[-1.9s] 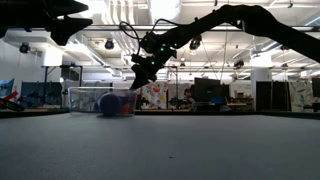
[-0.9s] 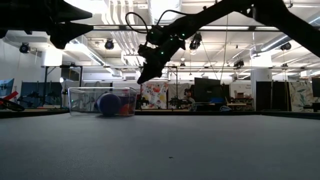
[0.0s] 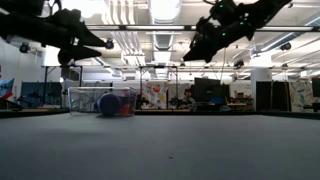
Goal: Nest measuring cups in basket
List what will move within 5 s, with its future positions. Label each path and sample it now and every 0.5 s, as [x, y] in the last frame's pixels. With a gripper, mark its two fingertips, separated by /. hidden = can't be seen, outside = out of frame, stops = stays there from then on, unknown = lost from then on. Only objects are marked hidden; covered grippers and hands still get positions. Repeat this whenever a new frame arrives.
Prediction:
robot's left gripper: [101, 54]/[105, 45] [105, 55]/[111, 50] [107, 77]/[114, 74] [106, 90]/[114, 89] [107, 91]/[114, 89] [113, 86]/[121, 85] [122, 84]/[131, 85] [127, 81]/[134, 83] [116, 92]/[122, 95] [117, 99]/[122, 103] [117, 100]/[120, 102]
robot's right gripper: [183, 59]/[183, 60] [199, 60]/[199, 60] [203, 67]/[203, 67] stops

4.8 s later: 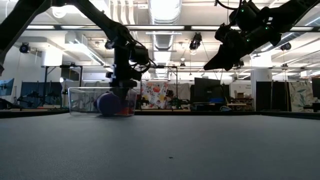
purple, red and blue nested measuring cups: [111, 104] [105, 105] [105, 105] [105, 105] [105, 105] [107, 101] [115, 87] [127, 70] [133, 72] [127, 89] [123, 97]
robot's left gripper: [117, 100]/[121, 103] [125, 102]/[126, 102] [123, 101]/[124, 102] [115, 98]/[115, 99] [114, 107]/[113, 108] [116, 106]/[116, 107] [121, 85]/[121, 85] [134, 65]/[134, 65] [147, 60]/[147, 61] [138, 80]/[138, 81] [141, 90]/[141, 92]

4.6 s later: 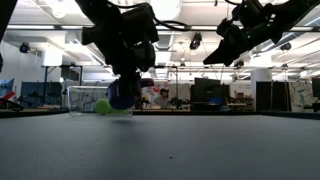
purple, red and blue nested measuring cups: [126, 93] [122, 98] [118, 103] [116, 107] stops
robot's left gripper: [137, 81]/[137, 82] [142, 94]/[142, 99] [153, 91]/[154, 101] [134, 57]/[136, 59] [116, 80]/[119, 80] [113, 95]/[117, 97] [107, 95]/[110, 97] [103, 97]/[107, 100] [104, 100]/[108, 102] [104, 100]/[108, 101] [104, 97]/[108, 99]

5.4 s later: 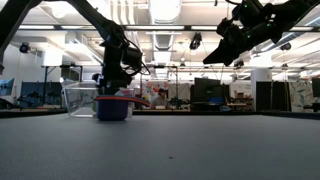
green and yellow nested measuring cups: [106, 107] [103, 105] [105, 105] [109, 93] [116, 75] [126, 69] [124, 80] [121, 91] [119, 98] stops
robot's left gripper: [103, 104]/[106, 106] [103, 105]/[105, 107] [103, 106]/[103, 106] [110, 90]/[110, 90] [116, 69]/[116, 69] [124, 62]/[124, 62] [126, 75]/[126, 75] [121, 87]/[121, 87] [120, 87]/[126, 86] [140, 77]/[147, 77] [143, 89]/[143, 89]

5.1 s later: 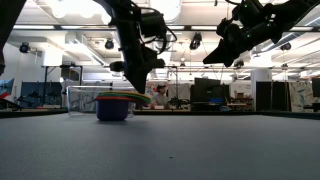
purple, red and blue nested measuring cups: [116, 107] [114, 106] [113, 107] [112, 107] [111, 107] [109, 107] [107, 107] [106, 107] [107, 107] [108, 107] [114, 107]
green and yellow nested measuring cups: [118, 99] [116, 99] [111, 99] [107, 99] [105, 99] [103, 99] [102, 99] [102, 98] [102, 99] [104, 99] [110, 98]
robot's left gripper: [142, 92]/[142, 92] [143, 102]/[143, 102] [117, 93]/[117, 93] [145, 87]/[145, 87] [126, 103]/[126, 103] [108, 81]/[108, 81] [91, 71]/[96, 71] [79, 87]/[88, 84] [88, 94]/[96, 89] [95, 93]/[107, 87] [96, 84]/[107, 80]

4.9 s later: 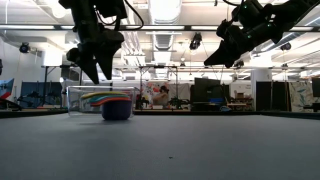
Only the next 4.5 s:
robot's left gripper: [98, 84]/[109, 80] [92, 90]/[102, 88] [92, 95]/[102, 93] [92, 96]/[101, 94] [95, 89]/[103, 87] [94, 94]/[101, 92] [97, 100]/[105, 96] [101, 98]/[112, 91] [103, 96]/[115, 90] [102, 95]/[115, 89]

